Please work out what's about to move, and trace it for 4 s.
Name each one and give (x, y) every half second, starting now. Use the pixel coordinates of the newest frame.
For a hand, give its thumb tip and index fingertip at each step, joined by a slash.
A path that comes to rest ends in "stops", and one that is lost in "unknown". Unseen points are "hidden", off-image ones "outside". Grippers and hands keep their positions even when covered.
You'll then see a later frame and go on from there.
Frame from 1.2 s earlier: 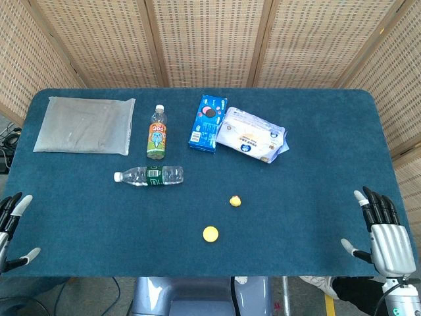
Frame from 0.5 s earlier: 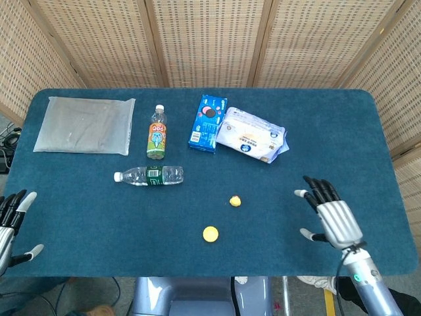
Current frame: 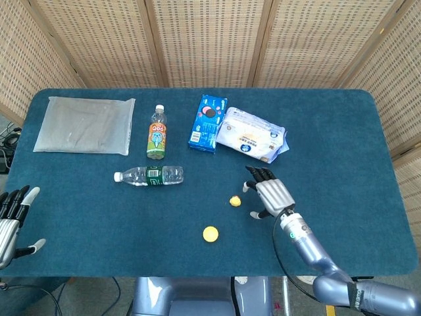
small yellow toy chick: (235, 201) (235, 201) (235, 201) (234, 201) (227, 208) (216, 222) (207, 235) stops
left hand: (44, 240)/(38, 188) (45, 239)/(39, 188) (46, 240)/(41, 188) (45, 239)/(40, 188) (47, 240)/(42, 188) (48, 241)/(45, 189) stops
right hand: (251, 213)/(244, 191) (238, 211)/(234, 195) (239, 208)/(235, 194) (237, 207)/(235, 195) (230, 214)/(227, 202) (220, 228)/(214, 216) (211, 241)/(204, 229) (215, 242)/(207, 227) (217, 242)/(201, 215)

